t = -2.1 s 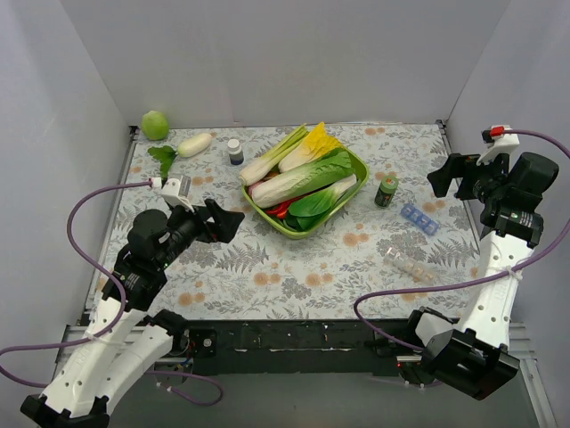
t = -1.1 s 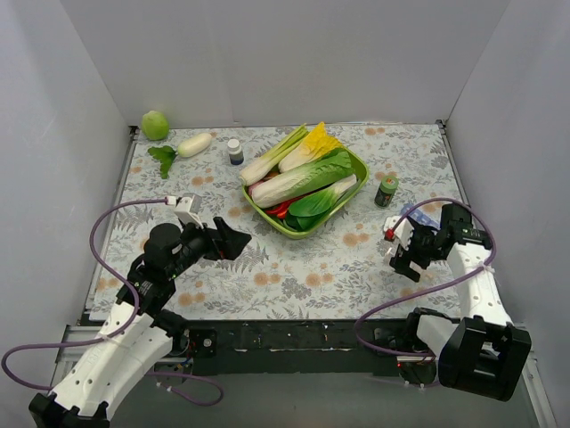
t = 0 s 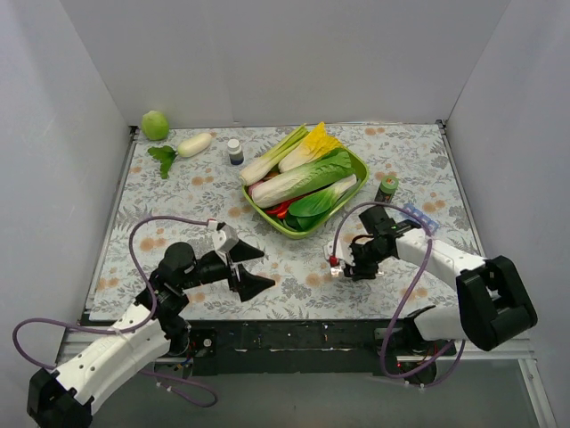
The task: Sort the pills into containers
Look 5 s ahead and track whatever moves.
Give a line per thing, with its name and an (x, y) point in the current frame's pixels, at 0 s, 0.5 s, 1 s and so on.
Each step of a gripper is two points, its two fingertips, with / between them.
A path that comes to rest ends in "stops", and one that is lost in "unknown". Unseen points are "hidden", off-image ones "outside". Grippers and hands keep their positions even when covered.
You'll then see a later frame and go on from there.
clear pill organizer: (358, 272) (348, 271) (346, 274) (345, 274) (345, 277) stops
robot's left gripper: (264, 253)/(275, 280) (289, 270)/(297, 303) (307, 264)/(314, 297) (322, 261)/(328, 292) (331, 271)/(335, 287) (332, 272)/(335, 285) (331, 275)/(335, 287) (329, 276)/(334, 287) (322, 266)/(331, 278) (319, 261)/(331, 268) (318, 257)/(328, 260)
robot's right gripper: (352, 279)/(349, 265) (346, 277)/(342, 250) (354, 286)/(350, 266) (351, 285)/(347, 271) (350, 286)/(346, 272) (350, 286)/(347, 272) (349, 286)/(346, 272) (348, 286)/(345, 272) stops

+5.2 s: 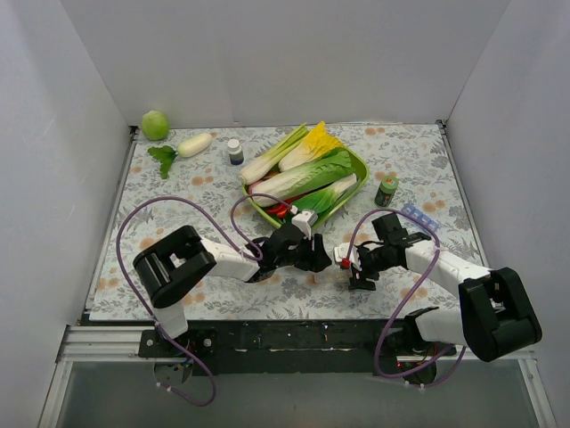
robot's left gripper: (318, 257)/(330, 260) (312, 254)/(324, 258) (299, 269)/(311, 286) (312, 262)/(316, 289) (320, 268)/(321, 280) (319, 267)/(321, 280) (319, 267)/(321, 280) (319, 267)/(321, 279) (318, 265)/(321, 278) (317, 264)/(322, 279) (308, 252)/(321, 279)
robot's right gripper: (348, 288)/(344, 265) (347, 277)/(344, 255) (340, 270)/(340, 269) (339, 270)/(339, 269) (339, 270)/(339, 269) (338, 265)/(338, 264) (335, 275)/(335, 275) (336, 261)/(336, 261) (340, 281)/(340, 281) (344, 260)/(344, 255) (361, 240)/(366, 220)

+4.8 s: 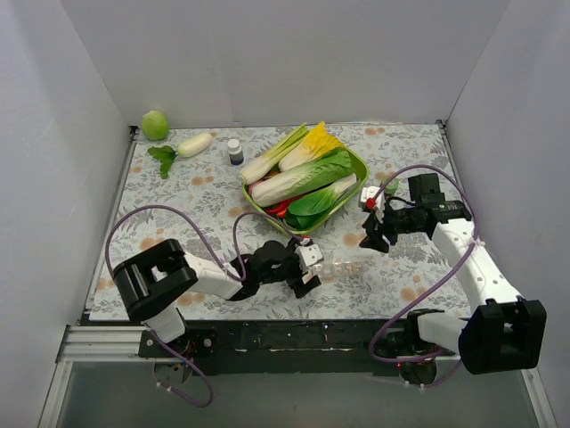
robot's left gripper: (310, 256)/(321, 283) (304, 255)/(316, 284) (308, 260)/(316, 289) (316, 267)/(319, 279) (316, 268)/(319, 279) (312, 256)/(324, 282) (294, 233)/(315, 256) (253, 201)/(282, 208) (251, 218)/(278, 225) (247, 227)/(273, 234) (257, 236)/(280, 250)
robot's right gripper: (359, 245)/(362, 226) (339, 255)/(339, 250) (331, 265)/(331, 264) (327, 262)/(327, 261) (326, 257)/(326, 256) (337, 242)/(337, 237) (358, 240)/(367, 219) (367, 227)/(382, 208) (382, 205)/(404, 192) (381, 196)/(404, 187) (379, 194)/(390, 188)

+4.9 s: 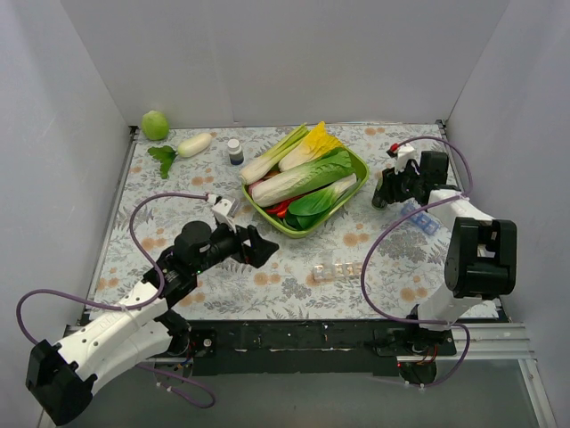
green pill bottle: (383, 192) (348, 226) (338, 237) (338, 238) (339, 239) (338, 240) (332, 233) (318, 239) (312, 229) (308, 225) (307, 226)
robot's left gripper: (255, 233)/(278, 245) (272, 244)/(289, 266) (297, 244)/(310, 272) (330, 221)/(337, 253) (341, 225)/(345, 251) (342, 229)/(347, 244) (328, 218)/(338, 230) (311, 225)/(321, 233) (305, 216)/(316, 220) (299, 213)/(309, 215) (298, 212)/(308, 214)
robot's right gripper: (380, 192)/(391, 187) (349, 231)/(353, 217) (344, 249)/(346, 223) (356, 249)/(362, 222) (358, 248)/(363, 223) (360, 254)/(363, 227) (352, 252)/(351, 222) (327, 252)/(327, 223) (311, 255)/(310, 230) (302, 242)/(302, 225) (301, 241)/(300, 228)

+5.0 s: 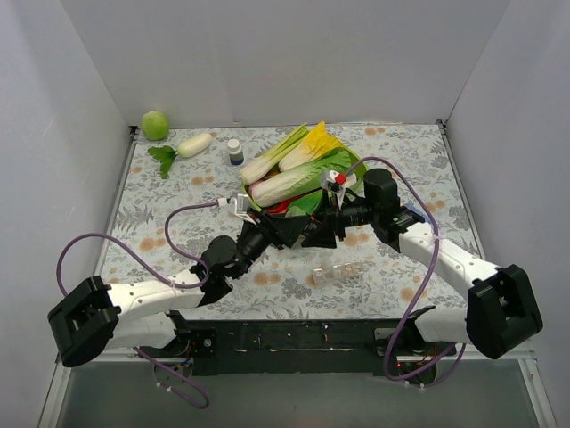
green pill bottle: (307, 226) (315, 243) (322, 260) (325, 265) (327, 264) (329, 263) (329, 263) (329, 263) (330, 259) (334, 244) (336, 228)
robot's left gripper: (297, 213)/(308, 215) (258, 224)/(277, 249) (272, 251)/(283, 288) (286, 255)/(292, 294) (293, 254)/(298, 293) (293, 253)/(299, 292) (300, 252)/(305, 290) (315, 245)/(320, 276) (320, 252)/(323, 272) (322, 230)/(331, 236) (319, 220)/(329, 212)
robot's right gripper: (301, 242)/(300, 228) (314, 264)/(310, 246) (321, 276)/(315, 257) (324, 279)/(317, 260) (326, 279)/(320, 260) (327, 278)/(321, 259) (327, 278)/(321, 259) (327, 278)/(321, 259) (327, 277)/(321, 258) (329, 257)/(329, 239) (330, 241)/(332, 224)

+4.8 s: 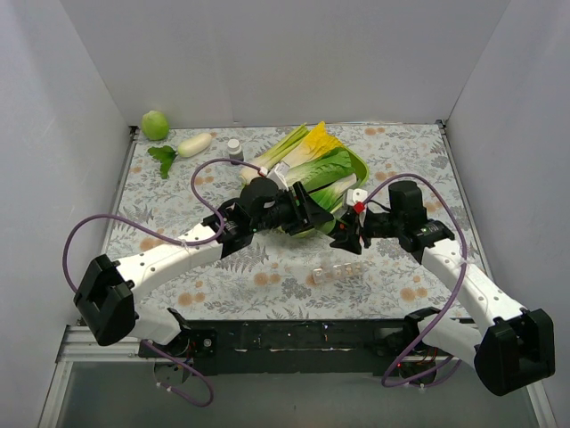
green pill bottle: (337, 228) (336, 227) (334, 249) (332, 254) (333, 252) stops
robot's left gripper: (319, 221)/(330, 215) (298, 214)/(321, 212) (301, 242)/(303, 278) (324, 244)/(324, 266) (325, 242)/(331, 255) (320, 243)/(331, 236) (305, 234)/(324, 228) (303, 238)/(309, 273) (325, 241)/(327, 258) (320, 241)/(328, 252) (316, 246)/(325, 245)
robot's right gripper: (330, 243)/(333, 225) (330, 242)/(332, 225) (330, 265)/(327, 246) (329, 268)/(325, 250) (330, 267)/(327, 249) (330, 264)/(328, 246) stops

